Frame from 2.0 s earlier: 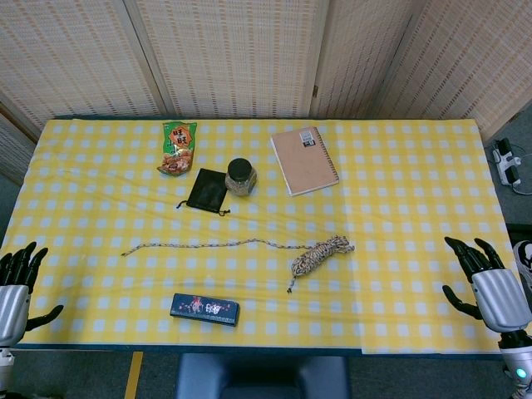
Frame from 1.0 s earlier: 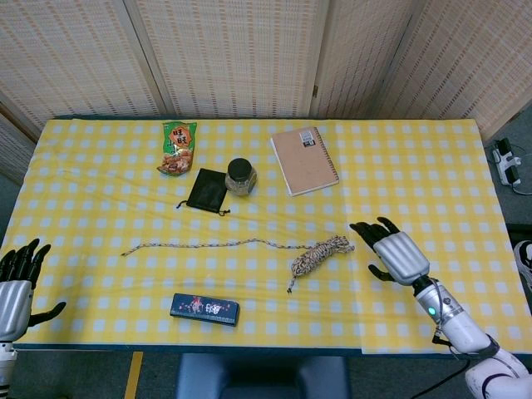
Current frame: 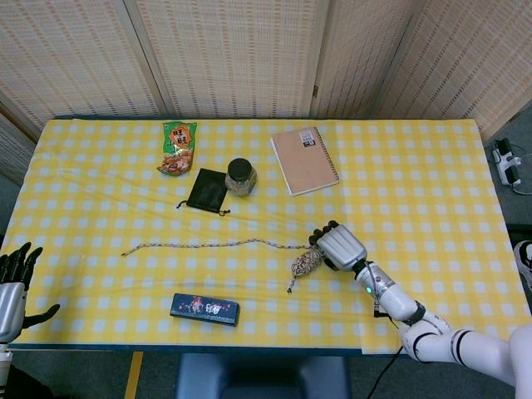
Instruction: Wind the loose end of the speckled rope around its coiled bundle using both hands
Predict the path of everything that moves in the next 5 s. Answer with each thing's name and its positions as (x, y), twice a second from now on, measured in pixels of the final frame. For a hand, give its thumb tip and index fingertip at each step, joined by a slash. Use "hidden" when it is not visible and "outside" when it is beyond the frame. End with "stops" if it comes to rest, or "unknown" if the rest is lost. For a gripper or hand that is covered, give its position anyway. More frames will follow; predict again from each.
speckled coiled rope: (305, 254) (302, 253) (294, 251) (291, 249) (288, 248) (288, 247) (288, 247) (288, 247) (288, 247) (287, 245) (274, 250)
left robot hand: (59, 305)/(42, 248) (68, 296)/(55, 242) (102, 266)/(103, 229) (132, 251)/(134, 227) (146, 246)/(148, 230) (145, 248)/(147, 235) (144, 248)/(144, 240) (142, 248)/(143, 242) (142, 247)/(143, 243) (140, 242)/(141, 238) (152, 233)/(153, 229)
right robot hand: (325, 259)/(311, 244) (322, 258)/(309, 244) (317, 254)/(306, 240) (313, 251)/(304, 237) (309, 250)/(301, 236) (309, 249)/(301, 235) (309, 249)/(302, 235) (310, 249)/(302, 235) (310, 250)/(303, 236) (308, 249)/(301, 234) (293, 256)/(287, 240)

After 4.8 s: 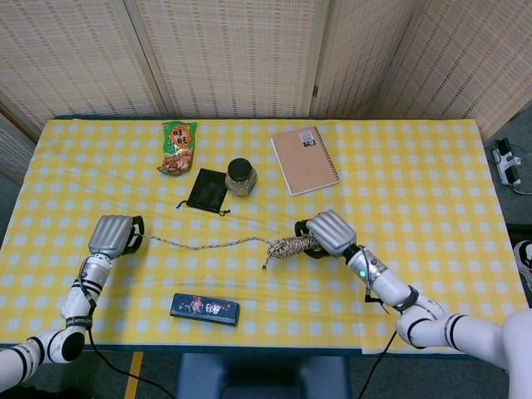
speckled coiled rope: (283, 245) (260, 258) (239, 255) (233, 231) (247, 204) (262, 203) (265, 212) (244, 238) (222, 256) (213, 251) (216, 226)
left robot hand: (141, 237)/(141, 233) (170, 228)/(172, 224) (196, 234)/(198, 231) (189, 251)/(191, 247) (157, 257)/(160, 253) (145, 246)/(147, 242) (139, 234)/(141, 230) (153, 219)/(155, 215) (184, 212)/(187, 207) (200, 224)/(204, 218) (189, 239)/(192, 234)
right robot hand: (304, 250)/(298, 234) (276, 264)/(269, 248) (248, 263)/(244, 246) (239, 240)/(241, 223) (249, 214)/(256, 195) (264, 211)/(272, 190) (269, 220)/(275, 198) (255, 248)/(255, 227) (231, 266)/(229, 246) (212, 259)/(215, 241) (213, 235)/(221, 218)

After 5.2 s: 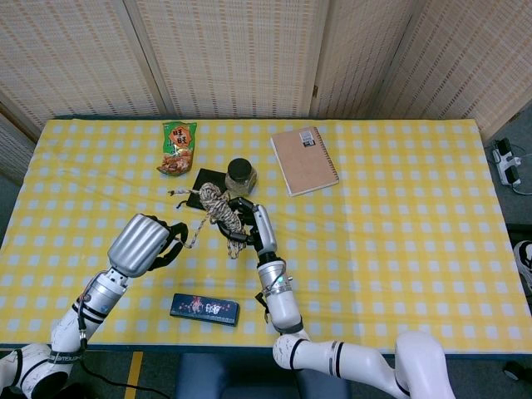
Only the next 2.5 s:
speckled coiled rope: (219, 213) (230, 206) (236, 210) (243, 210) (252, 208) (263, 210)
left robot hand: (180, 244)/(184, 240) (169, 243)/(172, 239) (167, 240)/(169, 236) (167, 240)/(169, 236) (144, 241)/(151, 205) (93, 249)/(93, 206)
right robot hand: (218, 222)/(227, 206) (228, 215)/(238, 195) (234, 218)/(243, 196) (241, 218)/(250, 195) (250, 217)/(258, 197) (263, 218)/(271, 199)

